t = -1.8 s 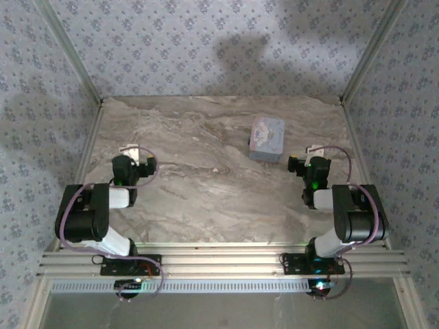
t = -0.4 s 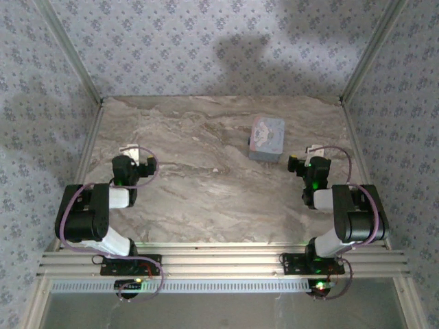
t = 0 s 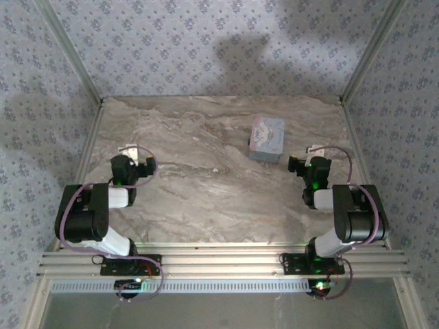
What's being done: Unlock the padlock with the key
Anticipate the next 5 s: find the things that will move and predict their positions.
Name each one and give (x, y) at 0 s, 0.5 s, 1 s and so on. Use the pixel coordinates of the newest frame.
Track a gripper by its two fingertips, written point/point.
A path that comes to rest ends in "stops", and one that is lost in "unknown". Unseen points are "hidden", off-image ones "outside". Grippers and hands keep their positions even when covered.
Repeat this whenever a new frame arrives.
blue tin box: (267, 139) (267, 139) (267, 139) (256, 142) (246, 146) (237, 150) (229, 156) (224, 164) (224, 164) (232, 151) (237, 138)
small blue padlock: (249, 142) (249, 142) (249, 142) (240, 148) (231, 155) (226, 162) (222, 170) (219, 179) (220, 181) (230, 168) (235, 154)
robot's left gripper: (127, 158)/(150, 156) (130, 141)/(149, 138) (188, 142)/(198, 140) (226, 155)/(233, 154) (226, 165)/(234, 165) (212, 165)/(220, 166) (193, 162)/(202, 161) (177, 166)/(188, 164) (195, 174)/(203, 171) (210, 159)/(217, 156) (217, 142)/(224, 140)
robot's right gripper: (296, 156)/(319, 158) (300, 123)/(319, 130) (278, 119)/(295, 127) (243, 118)/(258, 122) (228, 120)/(246, 122) (237, 117)/(254, 121) (204, 147)/(219, 143) (221, 145)/(240, 143) (230, 171)/(246, 175) (239, 147)/(252, 151) (245, 133)/(259, 140)

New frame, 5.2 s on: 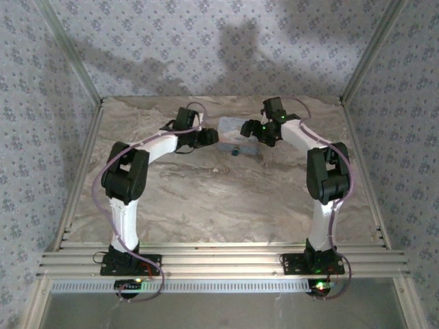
small metal key: hidden (177, 130) (177, 130) (177, 130) (177, 130) hidden hidden (201, 159) (199, 156) (196, 152) (194, 149)
robot's left gripper: (209, 141)/(217, 138) (169, 120)/(177, 117) (173, 123)/(180, 120) (178, 127)/(185, 126) (177, 128)/(184, 127) (179, 129)/(179, 129) (175, 146)/(175, 146) (191, 151)/(191, 151) (191, 157)/(192, 157) (187, 157)/(187, 157) (188, 153)/(189, 153)
robot's right gripper: (244, 133)/(260, 140) (242, 133)/(260, 138) (228, 145)/(247, 148) (229, 148)/(248, 150) (231, 147)/(251, 150) (231, 152)/(251, 155) (239, 161)/(257, 167) (245, 162)/(258, 166) (223, 171)/(234, 169) (216, 166)/(225, 164) (201, 161)/(208, 159)

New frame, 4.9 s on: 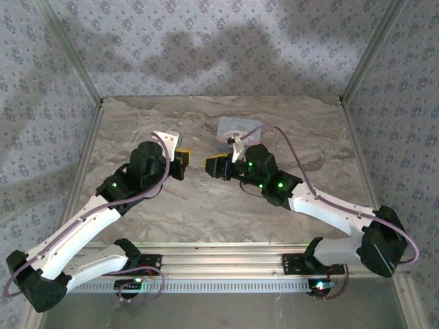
small metal key: (193, 148) (195, 152) (196, 154) (201, 163) (205, 171) (209, 178) (209, 180) (208, 180) (204, 167) (204, 160) (205, 163)
robot's left gripper: (187, 153)/(188, 153) (192, 156)/(192, 156) (192, 158)/(192, 158) (183, 157)/(197, 161) (188, 162)/(198, 170) (202, 173)/(205, 184) (206, 180)/(207, 184) (207, 179)/(207, 179) (193, 166)/(193, 165) (201, 159)/(201, 159) (202, 160)/(202, 160)
robot's right gripper: (204, 161)/(211, 159) (195, 159)/(200, 157) (196, 161)/(197, 160) (211, 156)/(211, 156) (217, 170)/(217, 170) (211, 180)/(211, 180) (210, 182)/(210, 182) (208, 179)/(211, 175) (227, 155)/(239, 153) (203, 155)/(211, 155) (204, 149)/(204, 149)

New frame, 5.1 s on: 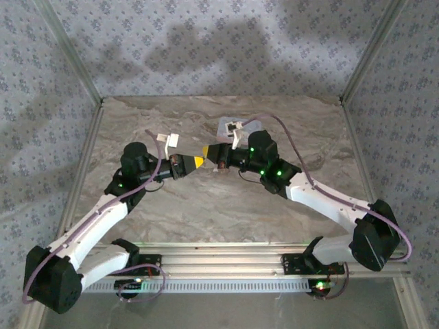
blue tin box: (239, 136) (239, 136) (239, 136) (239, 136) (239, 136) (239, 136) (239, 136) (239, 136) (239, 136) (237, 143) (234, 158)
small blue padlock: hidden hidden hidden hidden hidden hidden hidden (236, 152) (236, 152) (235, 159) (231, 175)
robot's left gripper: (202, 160)/(202, 160) (197, 159)/(200, 163) (204, 161)/(206, 166) (207, 161)/(208, 165) (207, 162)/(208, 164) (208, 164)/(208, 164) (202, 161)/(202, 161) (190, 137)/(191, 137) (198, 125)/(198, 125) (217, 133)/(217, 133) (208, 159)/(208, 159)
robot's right gripper: (203, 149)/(203, 149) (206, 153)/(206, 153) (205, 155)/(205, 155) (206, 155)/(206, 155) (205, 154)/(205, 154) (205, 154)/(205, 154) (211, 148)/(221, 143) (253, 135)/(269, 142) (250, 129)/(263, 135) (248, 137)/(260, 142) (241, 161)/(254, 165)

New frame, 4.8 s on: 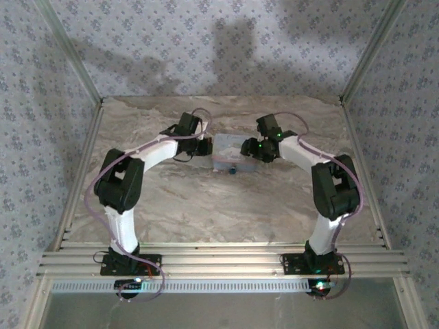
blue tin box: (235, 153) (233, 165) (233, 165) (233, 165) (232, 162) (231, 161) (225, 165) (223, 169) stops
small blue padlock: (233, 170) (230, 182) hidden hidden hidden hidden hidden hidden hidden hidden hidden
small metal key: hidden hidden hidden hidden hidden (194, 195) (200, 194) (205, 192) (209, 186) (206, 187) (204, 188)
robot's left gripper: (211, 150)/(212, 150) (205, 163)/(205, 163) (186, 177)/(186, 177) (180, 196)/(180, 196) (182, 200)/(182, 200) (187, 199)/(187, 200) (200, 196)/(201, 196) (201, 194)/(201, 194) (206, 186)/(206, 186) (204, 184)/(205, 184) (201, 189)/(201, 189)
robot's right gripper: (244, 152)/(256, 156) (244, 165)/(261, 170) (233, 193)/(249, 195) (221, 185)/(235, 187) (227, 180)/(235, 181) (227, 180)/(232, 180) (222, 185)/(226, 184) (218, 191)/(222, 190) (221, 192)/(231, 192) (221, 187)/(233, 186) (221, 187)/(232, 187)

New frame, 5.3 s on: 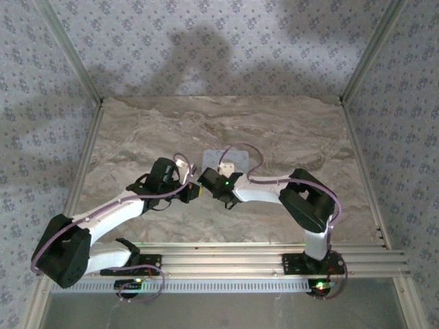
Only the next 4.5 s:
small metal key: (202, 189) (201, 191) (201, 192) (204, 193) (208, 188) (208, 186) (209, 186) (216, 186) (217, 185) (217, 182)
robot's left gripper: (200, 190)/(201, 190) (199, 191)/(199, 191) (199, 193)/(199, 193) (200, 195)/(200, 195) (206, 190)/(206, 190) (204, 188)/(204, 188) (205, 189)/(205, 189) (212, 190)/(212, 191) (214, 189)/(214, 189) (214, 186)/(214, 186)
robot's right gripper: (221, 188)/(230, 188) (223, 187)/(226, 187) (217, 191)/(221, 191) (218, 184)/(222, 184) (218, 188)/(221, 188) (218, 186)/(221, 187) (220, 181)/(223, 182) (220, 179)/(223, 181) stops

